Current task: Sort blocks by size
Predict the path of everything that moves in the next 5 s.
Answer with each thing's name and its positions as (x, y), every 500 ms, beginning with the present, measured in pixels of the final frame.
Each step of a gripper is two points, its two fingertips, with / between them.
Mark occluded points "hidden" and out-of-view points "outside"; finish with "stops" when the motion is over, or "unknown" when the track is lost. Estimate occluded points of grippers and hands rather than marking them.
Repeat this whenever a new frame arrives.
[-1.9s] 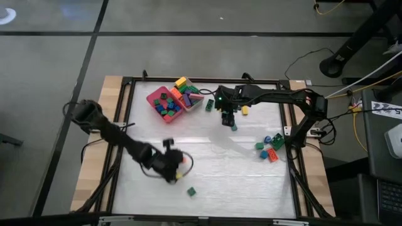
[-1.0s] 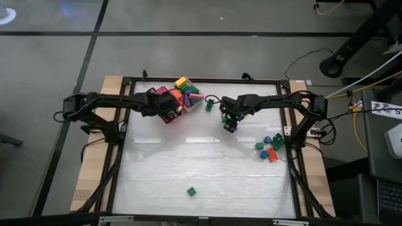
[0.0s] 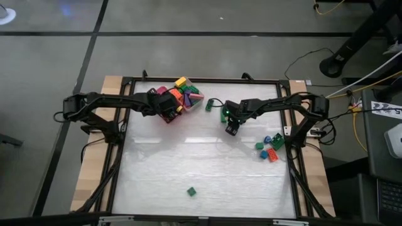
teal green block: hidden hidden hidden hidden hidden (241, 124) (241, 124) (241, 124) (241, 124) hidden (210, 107)
robot's right gripper: (232, 126)/(235, 121) (230, 128)/(232, 123) (235, 130)/(235, 125) (240, 131)/(238, 126) (241, 131)/(238, 126) (235, 126)/(238, 122) (239, 125)/(243, 122) (240, 122)/(244, 119) (240, 123)/(245, 120) (241, 124)/(243, 122) (213, 114)/(215, 112)

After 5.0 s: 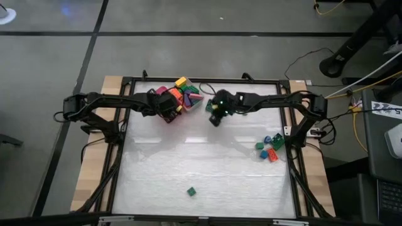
teal green block: (210, 107) (189, 96) (187, 97) (182, 100) stops
robot's left gripper: (163, 101)/(168, 107) (163, 101)/(168, 106) (164, 101)/(169, 106) (165, 102)/(170, 108) (176, 119)/(179, 126) (189, 165)/(186, 173) (194, 188)/(189, 196) (195, 191)/(189, 197) (199, 180)/(196, 184) (194, 128)/(193, 134) (170, 104)/(172, 109)
robot's right gripper: (213, 114)/(215, 112) (191, 100)/(192, 97) (188, 98)/(190, 95) (186, 96)/(189, 91) (201, 92)/(203, 86) (224, 104)/(225, 98) (231, 113)/(233, 107) (231, 114)/(234, 108) (241, 118)/(243, 112) (241, 117)/(241, 111) (253, 127)/(253, 121)

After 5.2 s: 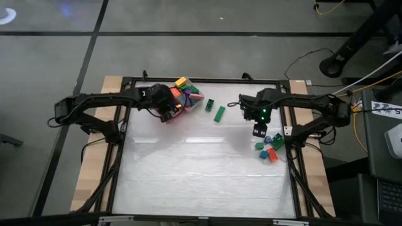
small blue block: (268, 139) hidden hidden hidden hidden hidden hidden hidden (210, 121) (208, 118) (207, 115)
robot's left gripper: (168, 101)/(170, 106) (167, 99)/(170, 106) (167, 99)/(170, 106) (167, 99)/(170, 106) (167, 99)/(170, 106) (167, 99)/(170, 106) (169, 98)/(173, 104) (184, 98)/(188, 104) (192, 111)/(195, 117) (199, 109)/(201, 114) (201, 110)/(203, 115)
robot's right gripper: (259, 131)/(260, 125) (270, 138)/(272, 133) (266, 142)/(268, 137) (266, 140)/(268, 135) (267, 143)/(269, 138) (262, 142)/(263, 136) (257, 141)/(258, 136) (236, 138)/(237, 133) (210, 125)/(210, 119) (206, 120)/(206, 113) (206, 118)/(207, 110)

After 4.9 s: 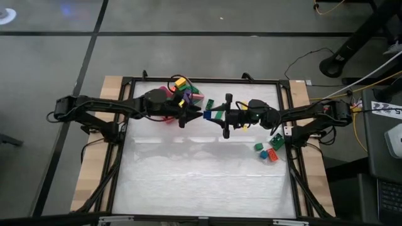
small blue block: (207, 115) (207, 114) (207, 113) (206, 108) (188, 93) hidden hidden hidden (164, 96) stops
robot's left gripper: (201, 109)/(202, 114) (207, 111)/(208, 116) (208, 113)/(209, 115) (207, 108)/(208, 110) (192, 97)/(193, 99) (167, 98)/(169, 101) (171, 94)/(176, 99) (206, 102)/(209, 108) (218, 113)/(222, 119) stops
robot's right gripper: (206, 118)/(207, 111) (206, 117)/(207, 110) (206, 117)/(207, 110) (206, 114)/(208, 103) (212, 115)/(215, 104) (220, 124)/(221, 114) (220, 125)/(221, 114) (224, 121)/(225, 110) (231, 121)/(232, 110) (234, 121)/(235, 110) (235, 121)/(235, 111)

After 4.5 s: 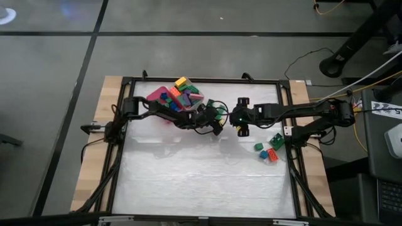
long green block: (219, 114) (219, 114) (219, 114) (220, 113) (220, 112) hidden hidden hidden hidden (188, 88) hidden
robot's left gripper: (217, 114)/(222, 119) (219, 114)/(224, 120) (217, 112)/(222, 117) (216, 114)/(221, 118) (216, 115)/(218, 117) (219, 111)/(221, 115) (191, 92)/(194, 96) (179, 89)/(182, 92) (175, 91)/(180, 96) stops
robot's right gripper: (235, 121)/(235, 110) (235, 121)/(235, 111) (235, 121)/(235, 111) (235, 121)/(235, 111) (235, 121)/(235, 111) (235, 118)/(238, 108) (240, 105)/(246, 97) (242, 102)/(249, 95) (239, 105)/(247, 98) (241, 107)/(249, 102) (242, 110)/(250, 105)

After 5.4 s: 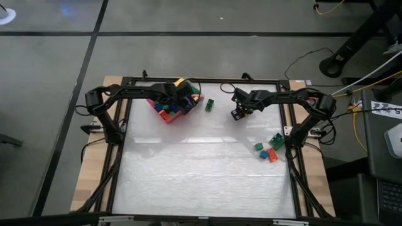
long yellow block: hidden (225, 100) (216, 94) (203, 92) (193, 94) (189, 96) stops
robot's left gripper: (179, 96)/(184, 101) (179, 94)/(183, 99) (177, 92)/(182, 98) (177, 92)/(182, 98) (177, 93)/(182, 98) (174, 95)/(179, 100) (175, 98)/(180, 103) (179, 105)/(183, 110) (182, 107)/(185, 114) stops
robot's right gripper: (241, 114)/(248, 110) (238, 112)/(241, 110) (212, 96)/(214, 94) (204, 94)/(206, 92) (194, 97)/(196, 94) (190, 100)/(192, 97) (189, 100)/(193, 96) (191, 94)/(195, 89) (211, 103)/(211, 96) (211, 110)/(210, 104) (212, 114)/(211, 108)

